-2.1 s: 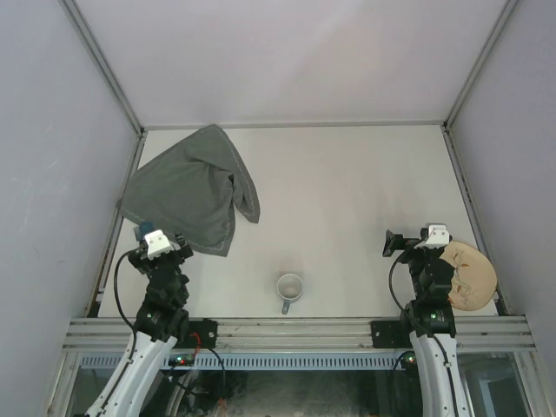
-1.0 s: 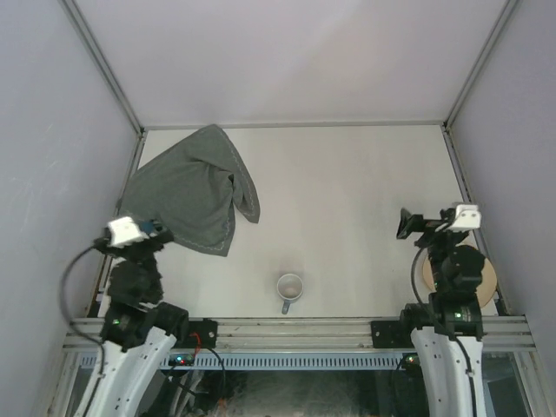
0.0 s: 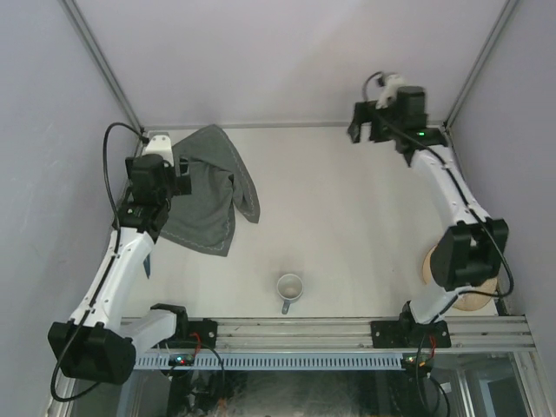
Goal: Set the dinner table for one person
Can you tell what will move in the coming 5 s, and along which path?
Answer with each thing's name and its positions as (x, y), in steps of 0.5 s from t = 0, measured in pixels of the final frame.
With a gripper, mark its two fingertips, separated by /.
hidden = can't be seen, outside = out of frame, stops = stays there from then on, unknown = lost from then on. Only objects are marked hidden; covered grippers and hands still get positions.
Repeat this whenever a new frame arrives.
grey cloth placemat: (193, 190) (193, 190) (193, 190) (193, 190) (193, 190) (193, 190) (200, 194) (226, 198) (259, 199) (271, 194) (281, 191)
robot's left gripper: (147, 177)/(181, 175) (144, 211)/(179, 213) (125, 225)/(161, 226) (122, 229)/(158, 230) (122, 233)/(158, 234) (123, 236)/(159, 236) (135, 234)/(170, 237) (201, 212)/(225, 229) (240, 228)/(257, 253) (256, 241)/(270, 266) (241, 211)/(264, 227)
robot's right gripper: (346, 131)/(375, 127) (259, 177)/(277, 160) (243, 217)/(256, 197) (254, 227)/(265, 210) (241, 220)/(251, 206) (247, 222)/(256, 210) (264, 210)/(265, 210) (321, 158)/(321, 158) (341, 165)/(342, 164) (363, 156)/(364, 156) (361, 167)/(361, 167)

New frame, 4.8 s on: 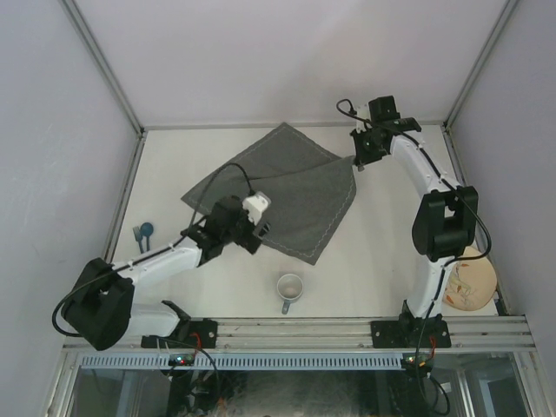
grey cloth placemat: (280, 191) (282, 192) (283, 191) (283, 191) (285, 191) (286, 184) (283, 165) (300, 163) (292, 194) (289, 162) (284, 111)
robot's left gripper: (242, 220)/(263, 238) (282, 232)/(296, 256) (311, 234)/(323, 260) (307, 252)/(317, 275) (313, 250)/(321, 264) (315, 253)/(315, 253) (231, 134)/(231, 134) (191, 137)/(191, 137) (184, 132)/(184, 132) (208, 101)/(208, 101) (203, 67)/(203, 67)
robot's right gripper: (358, 164)/(359, 163) (371, 171)/(372, 171) (373, 176)/(373, 176) (373, 177)/(373, 176) (374, 173)/(375, 173) (375, 177)/(376, 177) (396, 153)/(397, 153) (416, 115)/(416, 114) (407, 118)/(408, 118) (382, 78)/(383, 78) (376, 67)/(376, 67)

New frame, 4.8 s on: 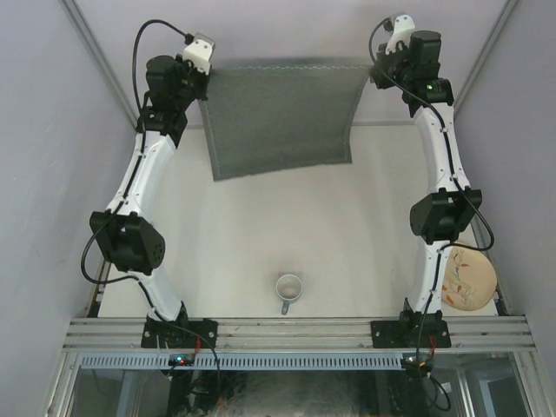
grey cloth placemat: (283, 116) (285, 100) (286, 95) (285, 89) (282, 102) (279, 144) (282, 183) (286, 209) (289, 222) stops
robot's left gripper: (204, 70)/(204, 70) (202, 62)/(202, 62) (202, 48)/(202, 48) (201, 33)/(201, 33) (204, 55)/(204, 55) (196, 117)/(196, 117) (205, 186)/(205, 186) (218, 238)/(219, 238) (198, 211)/(216, 225) (180, 177)/(206, 181) (184, 149)/(207, 148)
robot's right gripper: (376, 70)/(377, 70) (380, 51)/(381, 51) (384, 41)/(385, 41) (385, 31)/(385, 31) (379, 48)/(379, 48) (374, 112)/(375, 112) (367, 195)/(368, 195) (370, 243)/(370, 242) (366, 238)/(381, 216) (359, 193)/(381, 180) (356, 147)/(375, 141)

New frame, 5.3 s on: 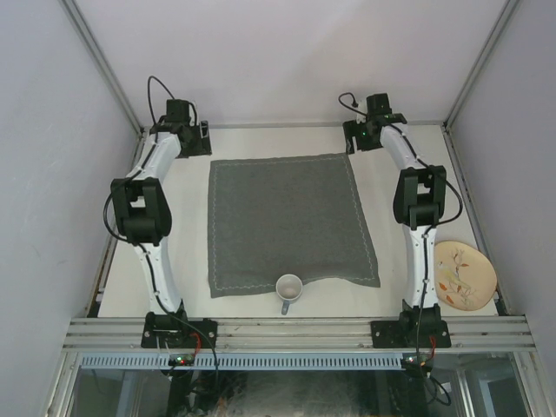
grey cloth placemat: (289, 222) (289, 222) (289, 222) (289, 224) (290, 224) (292, 221) (294, 217) (298, 214) stops
robot's left gripper: (190, 156)/(210, 153) (194, 170)/(215, 167) (201, 181)/(221, 178) (215, 182)/(225, 181) (223, 184)/(225, 184) (227, 174)/(228, 174) (229, 174)/(231, 174) (225, 151)/(228, 151) (180, 123)/(185, 123) (197, 152)/(210, 152) (233, 171)/(245, 173)
robot's right gripper: (347, 153)/(366, 149) (333, 169)/(351, 165) (334, 175)/(352, 172) (338, 177)/(353, 174) (344, 177)/(349, 176) (347, 174)/(348, 174) (353, 166)/(354, 165) (341, 166)/(356, 163) (338, 164)/(353, 161) (343, 167)/(361, 163) (370, 153)/(390, 149)

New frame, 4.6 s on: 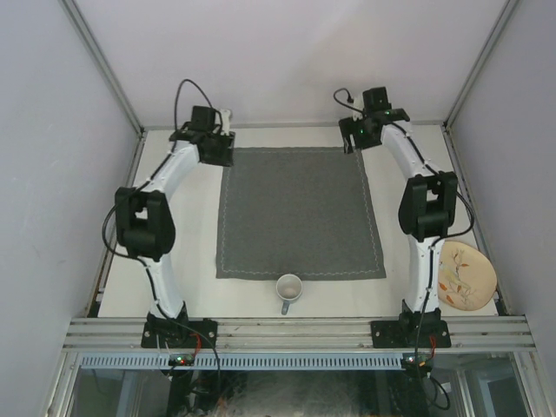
robot's left gripper: (220, 162)/(232, 163) (233, 169)/(245, 172) (231, 181)/(242, 184) (229, 181)/(238, 183) (232, 184)/(238, 185) (236, 188)/(237, 188) (236, 188)/(236, 188) (234, 188)/(234, 188) (232, 187)/(236, 188) (230, 166)/(234, 166) (164, 146)/(170, 147)
robot's right gripper: (346, 152)/(366, 147) (385, 159)/(406, 155) (407, 178)/(432, 174) (408, 183)/(433, 179) (409, 183)/(434, 179) (409, 183)/(434, 179) (409, 185)/(434, 181) (407, 185)/(432, 181) (406, 185)/(431, 181) (406, 186)/(432, 182) (409, 200)/(434, 196)

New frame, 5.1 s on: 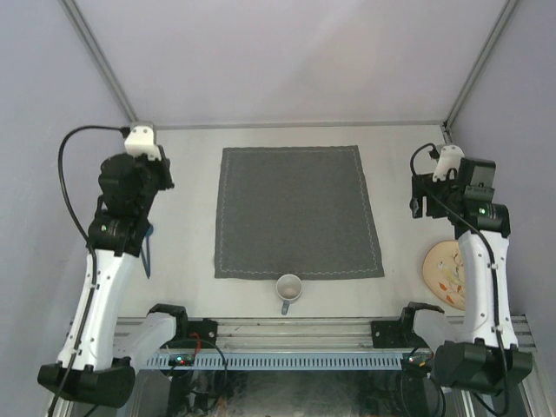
robot's left gripper: (163, 159)/(169, 159) (193, 217)/(197, 217) (215, 246)/(217, 246) (215, 243)/(215, 243) (222, 254)/(223, 254) (211, 251)/(212, 250) (195, 223)/(198, 222) (182, 224)/(186, 224) (180, 226)/(184, 225) (181, 227)/(184, 227) (173, 219)/(176, 218)
robot's right gripper: (411, 204)/(437, 200) (413, 209)/(439, 205) (413, 210)/(439, 206) (416, 211)/(442, 207) (420, 207)/(447, 203) (419, 206)/(447, 202) (416, 206)/(443, 202) (405, 230)/(430, 223) (423, 275)/(448, 266) (426, 278)/(452, 271) (417, 271)/(440, 261)

